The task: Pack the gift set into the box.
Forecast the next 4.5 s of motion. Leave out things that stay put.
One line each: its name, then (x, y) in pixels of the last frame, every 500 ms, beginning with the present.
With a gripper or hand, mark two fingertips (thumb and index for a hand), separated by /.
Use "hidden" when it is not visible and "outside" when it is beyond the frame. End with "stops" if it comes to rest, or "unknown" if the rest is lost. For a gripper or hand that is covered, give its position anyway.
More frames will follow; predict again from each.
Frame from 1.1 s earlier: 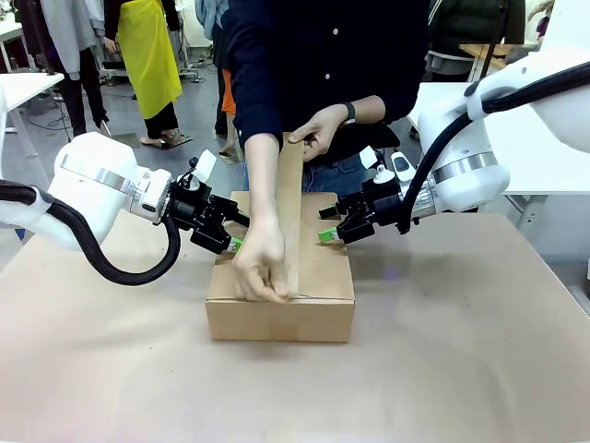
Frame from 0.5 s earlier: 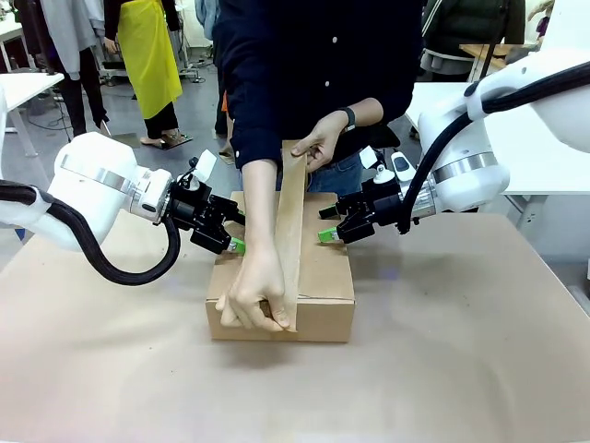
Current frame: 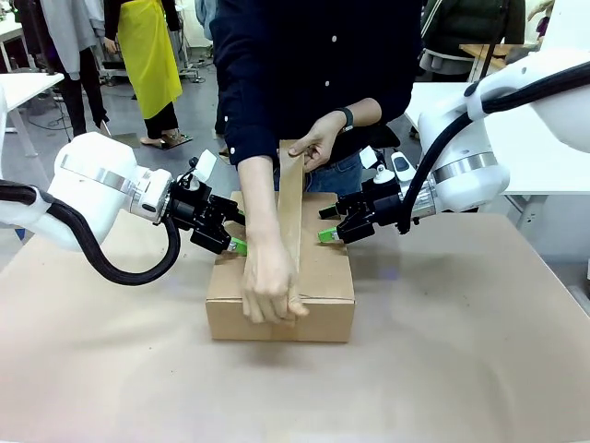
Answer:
brown packing tape strip: (288, 237) (288, 238) (287, 241) (287, 244) (287, 247) (286, 253) stops
hand on the left: (307, 312)/(291, 323) (324, 296)/(293, 335) (322, 264)/(294, 306) (320, 231)/(294, 278) (317, 198)/(295, 249) (319, 194)/(298, 234) (305, 170)/(299, 200) (288, 182)/(284, 200) (260, 196)/(255, 211) (232, 210)/(226, 223)
hand on the right: (290, 152)/(299, 165) (288, 154)/(297, 166) (289, 159)/(296, 171) (289, 165)/(294, 175) (290, 170)/(293, 180) (294, 183)/(299, 195) (300, 188)/(305, 201) (322, 203)/(326, 216) (330, 208)/(335, 221) (338, 212)/(343, 225)
robot's left gripper: (249, 249)/(255, 224) (249, 249)/(255, 224) (249, 249)/(255, 224) (249, 249)/(255, 224) (249, 249)/(255, 224) (249, 249)/(255, 224) (249, 249)/(255, 224) (249, 249)/(255, 224) (216, 226)/(223, 197) (76, 211)/(83, 183)
robot's right gripper: (319, 218)/(317, 237) (319, 218)/(317, 237) (319, 218)/(317, 237) (319, 218)/(317, 237) (319, 218)/(317, 237) (319, 218)/(317, 237) (319, 218)/(317, 237) (318, 218)/(317, 237) (354, 192)/(353, 212) (501, 161)/(491, 172)

